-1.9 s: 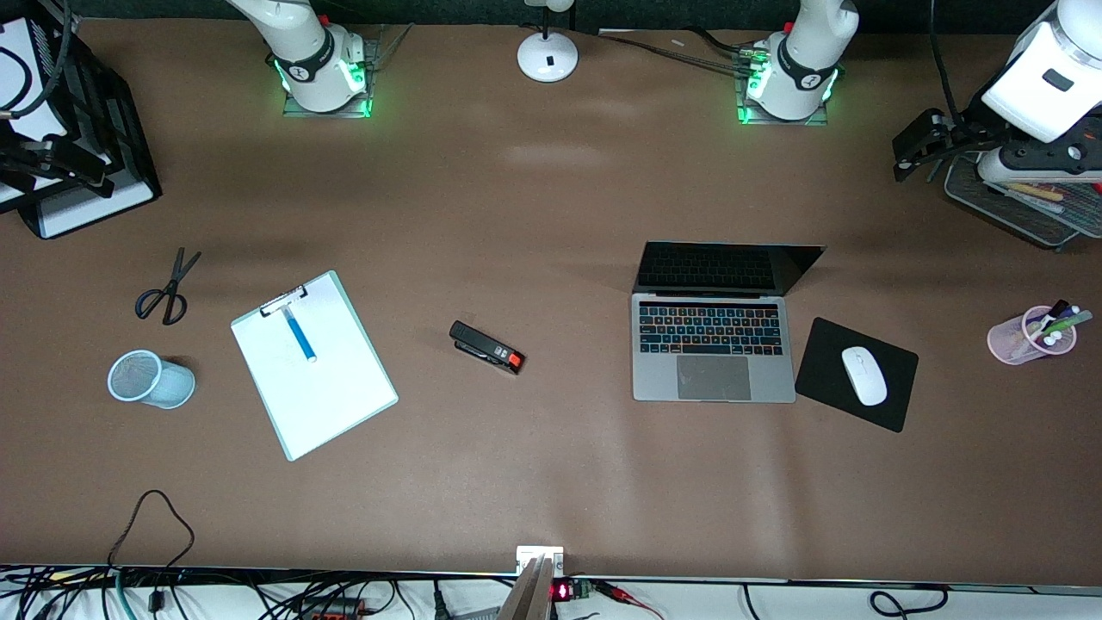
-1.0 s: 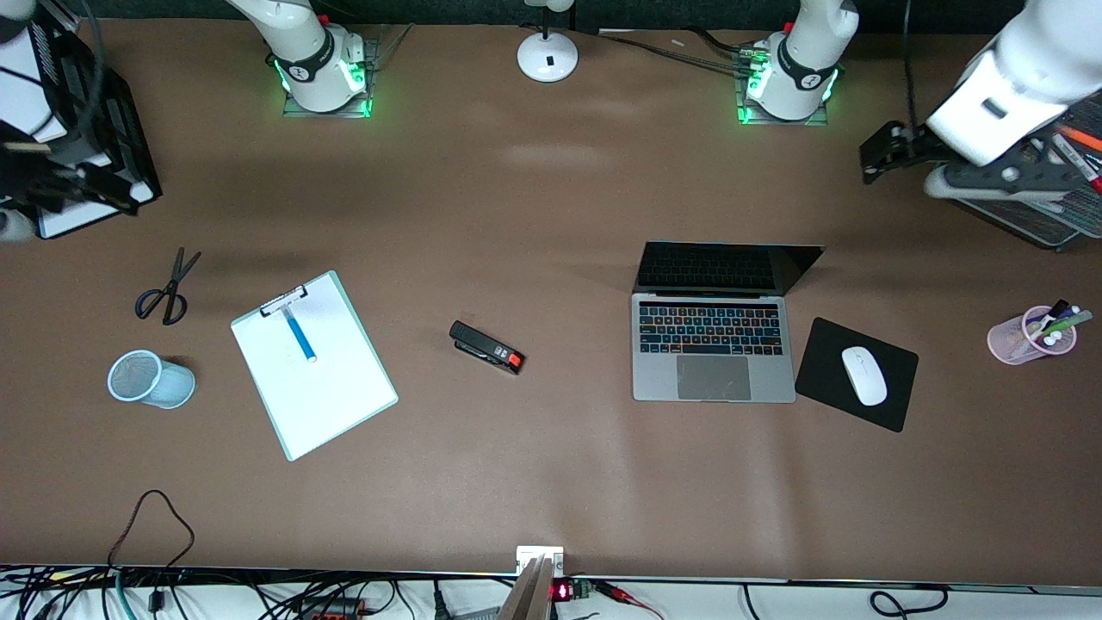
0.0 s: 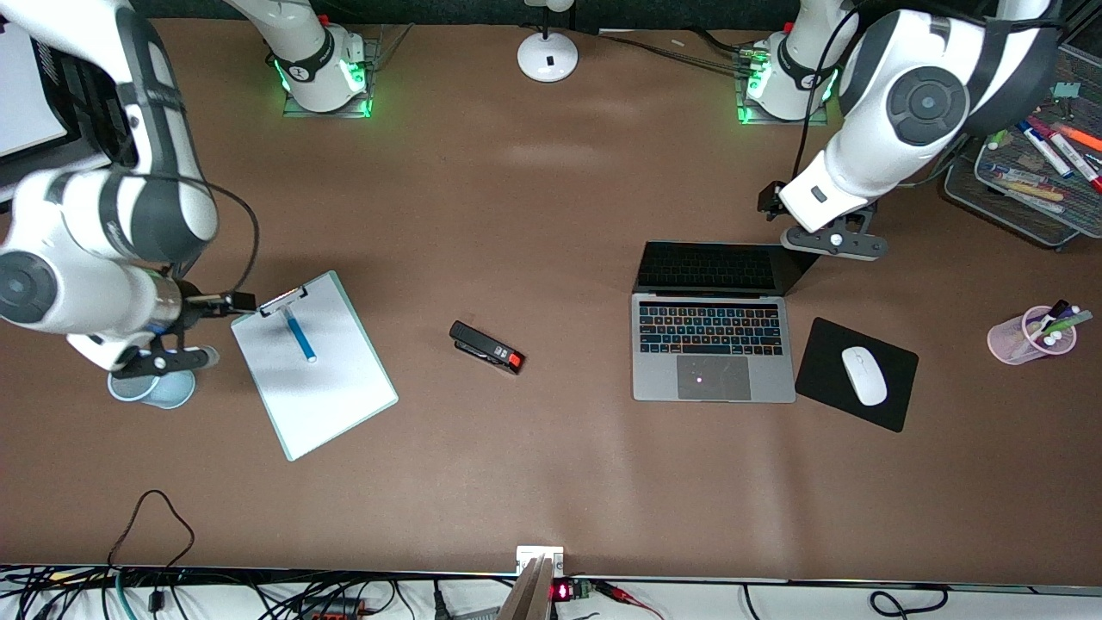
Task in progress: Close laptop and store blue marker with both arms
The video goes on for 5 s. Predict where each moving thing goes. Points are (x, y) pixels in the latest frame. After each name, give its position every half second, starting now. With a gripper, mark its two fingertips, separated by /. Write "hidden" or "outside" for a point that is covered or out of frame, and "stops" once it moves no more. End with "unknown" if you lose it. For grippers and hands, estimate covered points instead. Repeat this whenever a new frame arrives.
silver laptop: (718, 322) (718, 322) (718, 323) (715, 328) (713, 333) (713, 338) (714, 343) stops
blue marker: (300, 334) (300, 334) (300, 334) (300, 334) (300, 334) (300, 334) (300, 334) (300, 334) (298, 335) (296, 337) (268, 345)
robot's left gripper: (769, 215)/(825, 223) (756, 209)/(810, 217) (747, 224)/(799, 232) (733, 246)/(784, 252) (726, 259)/(777, 266) (711, 288)/(759, 294) (694, 311)/(739, 317) (680, 327)/(722, 332) (678, 334)/(719, 337) (680, 337)/(720, 340) (686, 334)/(729, 337)
robot's right gripper: (195, 317)/(249, 310) (234, 336)/(283, 323) (266, 347)/(306, 328) (281, 359)/(310, 341) (283, 364)/(306, 349) (288, 363)/(309, 349) (291, 361)/(310, 349) (295, 360)/(313, 348) (298, 359)/(313, 349) (302, 357)/(310, 352) (285, 381)/(293, 376)

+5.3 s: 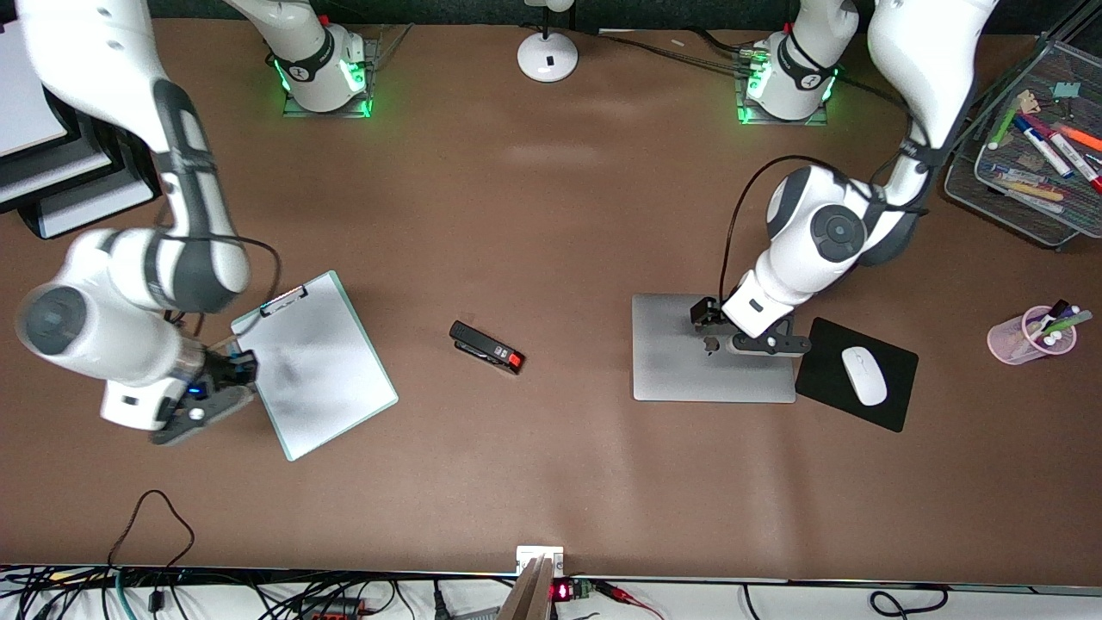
blue marker: (224, 358) (150, 369) (129, 358) (125, 348) (121, 337) (141, 336) (136, 348) (131, 360) (135, 360) stops
robot's left gripper: (697, 326)/(743, 329) (731, 306)/(782, 306) (790, 271)/(850, 268) (827, 239)/(896, 234) (868, 211)/(943, 206) (874, 190)/(951, 186) (915, 173)/(993, 175) (919, 166)/(997, 169) (918, 166)/(995, 170) (916, 171)/(993, 174) (913, 173)/(990, 177)
robot's right gripper: (238, 395)/(248, 390) (167, 386)/(177, 379) (141, 363)/(147, 352) (137, 324)/(140, 313) (127, 335)/(129, 325) (146, 329)/(147, 320) (128, 345)/(129, 337) (137, 355)/(138, 346) (144, 354)/(145, 345) stops

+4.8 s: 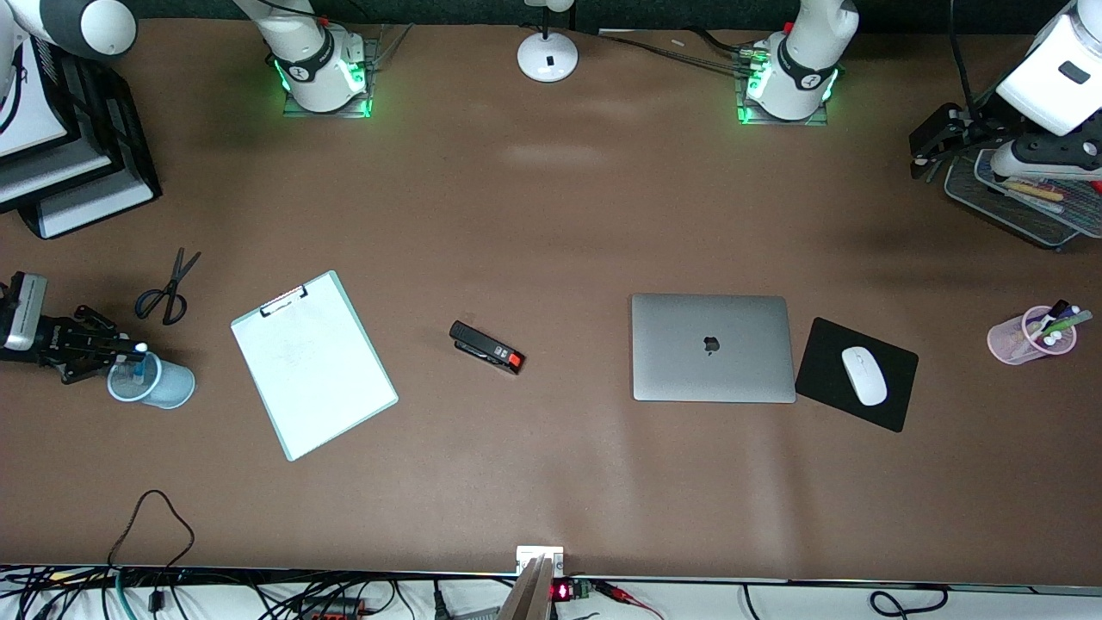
robot's right gripper: (147, 357)/(148, 348) (150, 362)/(151, 353) (150, 372)/(153, 350) (123, 376)/(133, 326) (76, 359)/(89, 302) (91, 346)/(107, 282) (122, 345)/(144, 281) (131, 321)/(175, 269) (100, 269)/(161, 251) (28, 229)/(97, 231) (28, 204)/(98, 207)

